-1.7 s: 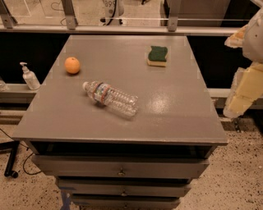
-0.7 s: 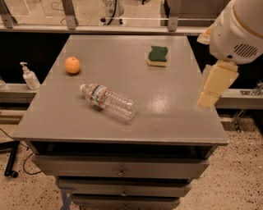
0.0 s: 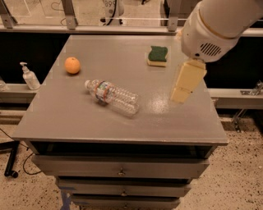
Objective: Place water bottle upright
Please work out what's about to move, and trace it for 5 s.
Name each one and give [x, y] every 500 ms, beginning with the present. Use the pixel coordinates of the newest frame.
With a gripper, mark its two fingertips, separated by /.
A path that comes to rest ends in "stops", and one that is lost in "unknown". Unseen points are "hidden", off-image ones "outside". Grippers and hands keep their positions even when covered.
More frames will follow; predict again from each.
clear plastic water bottle: [113, 96] [111, 99] [111, 99] [112, 98] [112, 98] [113, 97] [113, 98] [113, 98] [114, 96] [116, 85] [118, 71]
robot gripper with yellow fingers: [175, 102]/[176, 38] [154, 104]/[160, 43] [134, 106]/[143, 49] [115, 108]/[126, 54] [98, 107]/[111, 57] [85, 111]/[99, 62] [83, 112]/[97, 67] [87, 111]/[101, 73] [98, 103]/[105, 84] [98, 91]/[105, 72] [99, 75]/[107, 57]

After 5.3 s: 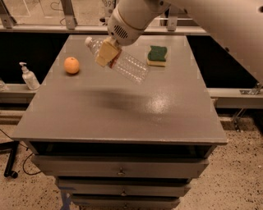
clear plastic water bottle: [119, 61] [122, 55] [124, 54] [124, 53] [124, 51] [121, 50] [115, 47] [112, 54] [111, 61] [110, 66] [111, 67]
robot gripper with yellow fingers: [100, 63]/[109, 46] [104, 55]/[112, 39] [108, 52]/[115, 36] [108, 51]/[115, 34] [108, 50]/[116, 33] [109, 47]/[118, 31] [104, 46]/[114, 29] [101, 53]/[111, 37] [100, 60]/[110, 44] [100, 64]/[111, 49] [101, 65]/[112, 50]

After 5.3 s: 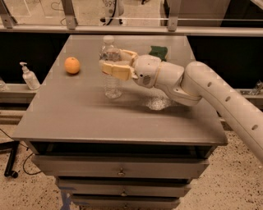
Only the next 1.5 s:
robot gripper with yellow fingers: [101, 66]/[113, 51] [100, 74]/[118, 51] [105, 85]/[128, 50] [129, 93]/[149, 55]

